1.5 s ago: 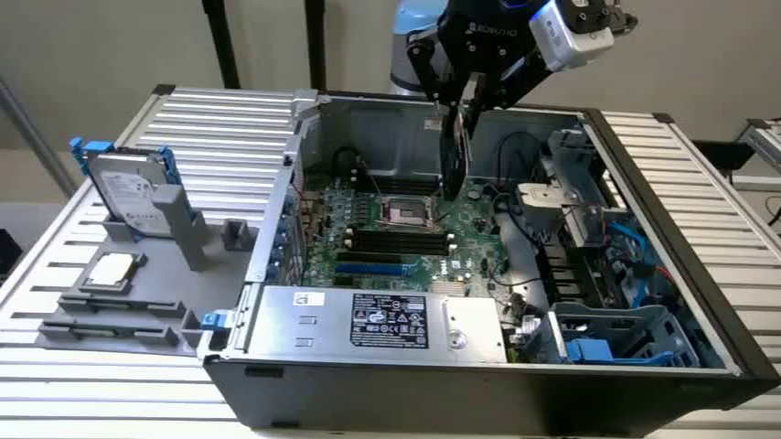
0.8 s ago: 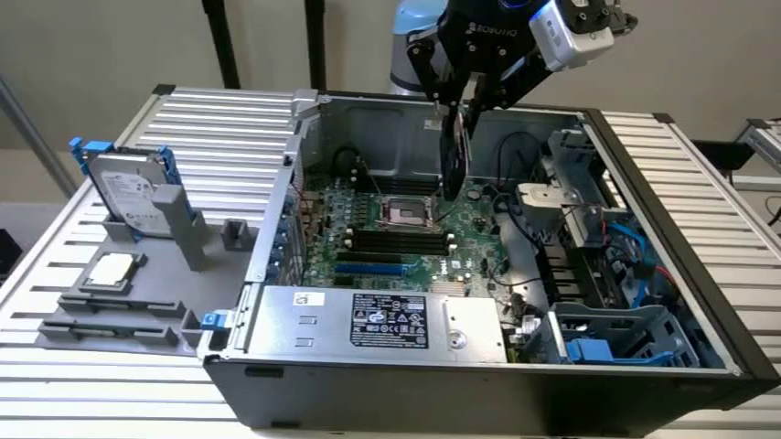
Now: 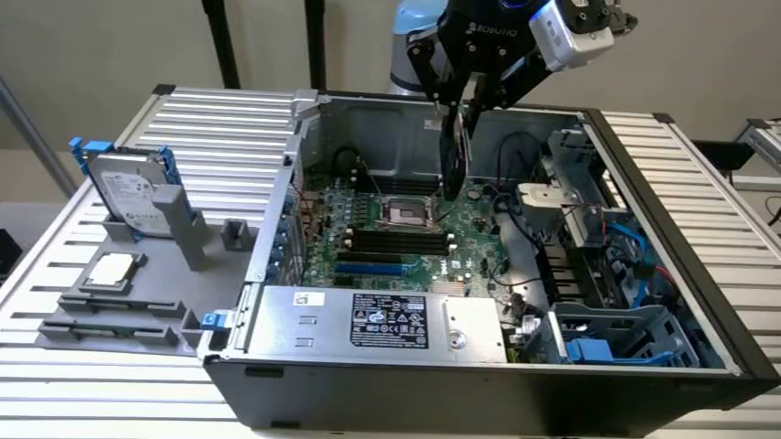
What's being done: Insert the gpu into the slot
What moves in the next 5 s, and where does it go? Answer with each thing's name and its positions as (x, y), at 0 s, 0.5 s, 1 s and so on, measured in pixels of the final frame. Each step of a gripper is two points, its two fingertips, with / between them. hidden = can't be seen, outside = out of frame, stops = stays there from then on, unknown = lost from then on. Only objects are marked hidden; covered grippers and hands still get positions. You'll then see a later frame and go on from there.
gripper: (462, 132)/(447, 130) (460, 132)/(446, 131) (459, 132)/(445, 132) (458, 132)/(444, 133) (457, 132)/(444, 134) (456, 132)/(443, 135) (455, 134)/(443, 137) (454, 136)/(443, 140) (454, 138)/(443, 143) (454, 140)/(445, 146) (456, 142)/(448, 149)

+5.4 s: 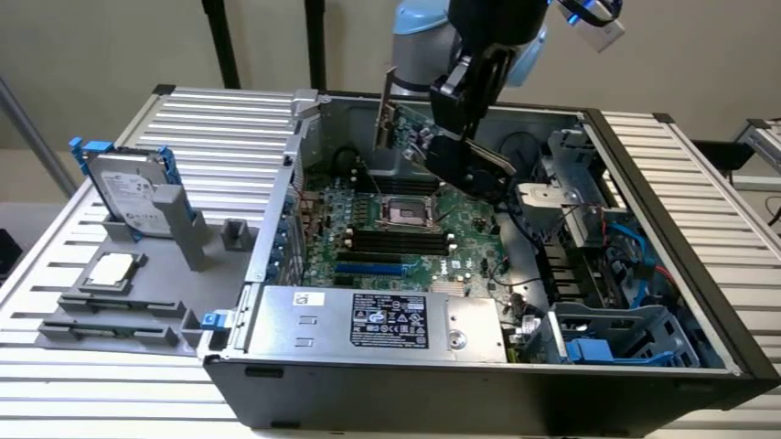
graphics card: (444, 151) (445, 154) (445, 156) (445, 160) (445, 164) (443, 169) (440, 175) (435, 181) (431, 189) (422, 195) (413, 201)
gripper: (457, 144)/(451, 151) (460, 145)/(454, 153) (462, 147)/(458, 155) (461, 150)/(459, 159) (460, 153)/(458, 163) (457, 157)/(457, 167) (454, 162)/(454, 172) (449, 168)/(450, 178) (444, 176)/(445, 186) (438, 182)/(439, 192) (426, 187)/(426, 198)

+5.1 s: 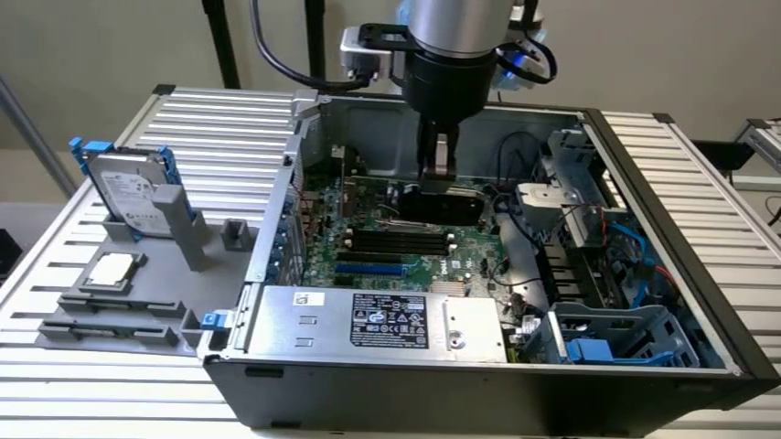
graphics card: (411, 202) (402, 210) (393, 218) (384, 226) (379, 231) (376, 234) (374, 236) stops
gripper: (423, 189)/(423, 199) (411, 196)/(411, 207) (401, 206)/(401, 217) (394, 213)/(394, 224) (390, 218)/(389, 229) (387, 223)/(387, 234) stops

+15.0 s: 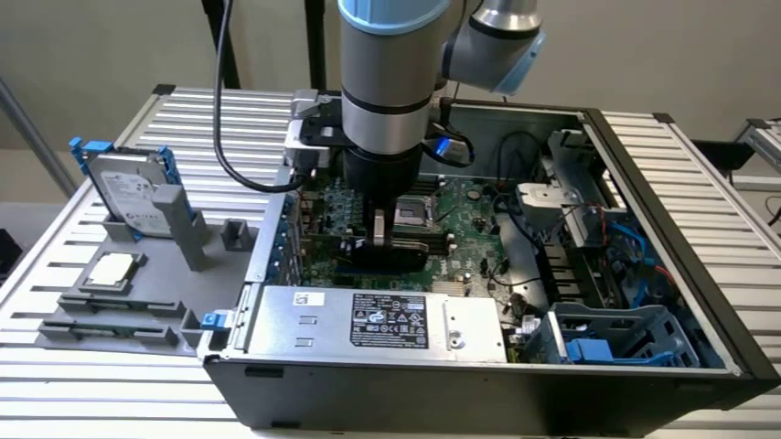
gripper: (375, 240)/(375, 251) (375, 242)/(375, 252) (375, 244)/(375, 254) (375, 244)/(375, 255) (375, 237)/(375, 252) (376, 225)/(376, 240) (376, 222)/(376, 233) stops

